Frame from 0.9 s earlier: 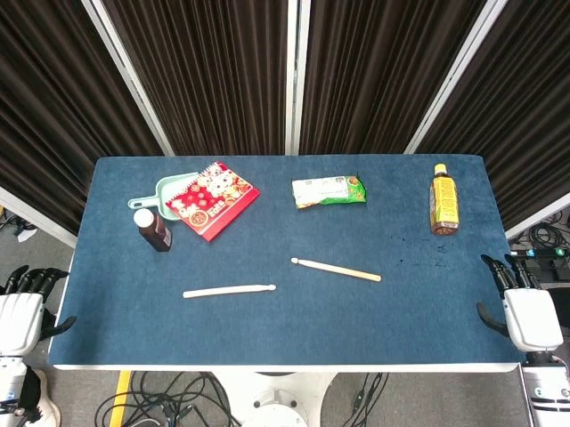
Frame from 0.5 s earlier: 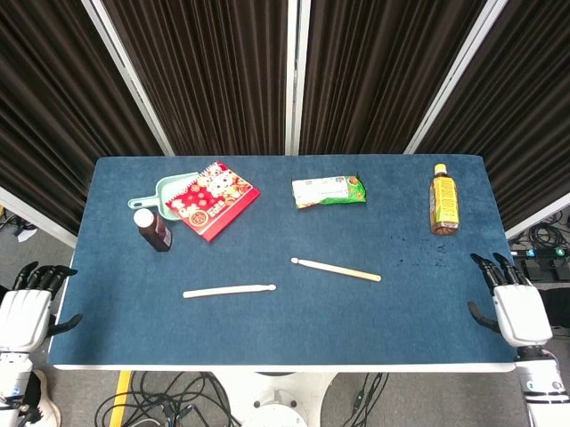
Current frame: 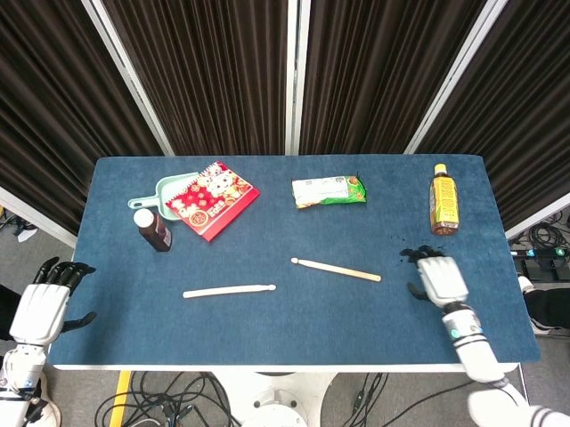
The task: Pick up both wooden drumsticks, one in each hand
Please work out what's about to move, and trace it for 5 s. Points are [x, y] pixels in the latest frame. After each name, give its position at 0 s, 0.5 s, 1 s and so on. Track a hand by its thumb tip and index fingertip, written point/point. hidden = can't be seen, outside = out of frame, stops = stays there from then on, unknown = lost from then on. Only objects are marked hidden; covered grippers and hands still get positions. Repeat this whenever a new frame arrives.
wooden drumstick: [337, 270] [337, 270] [336, 269] [335, 269] [340, 255] [360, 238] [373, 236] [373, 238] [374, 239] [374, 247] [353, 267]
wooden drumstick: [229, 290] [229, 290] [229, 290] [229, 290] [229, 290] [229, 290] [229, 290] [229, 290] [230, 289] [234, 281] [249, 272]
left robot hand: [96, 314]/[95, 270] [94, 317]/[94, 273] [94, 317]/[92, 272] [97, 316]/[96, 272] [126, 308]/[132, 267] [168, 303]/[178, 271] [189, 299]/[201, 274] [191, 297]/[202, 276] [194, 298]/[204, 279] [198, 301]/[207, 285] [211, 300]/[218, 286]
right robot hand: [409, 285]/[400, 254] [374, 280]/[366, 259] [368, 282]/[361, 265] [366, 280]/[361, 266] [377, 264]/[371, 251] [399, 250]/[395, 237] [409, 250]/[405, 237] [408, 252]/[405, 240] [409, 254]/[406, 242] [409, 263]/[406, 250] [387, 281]/[383, 268]

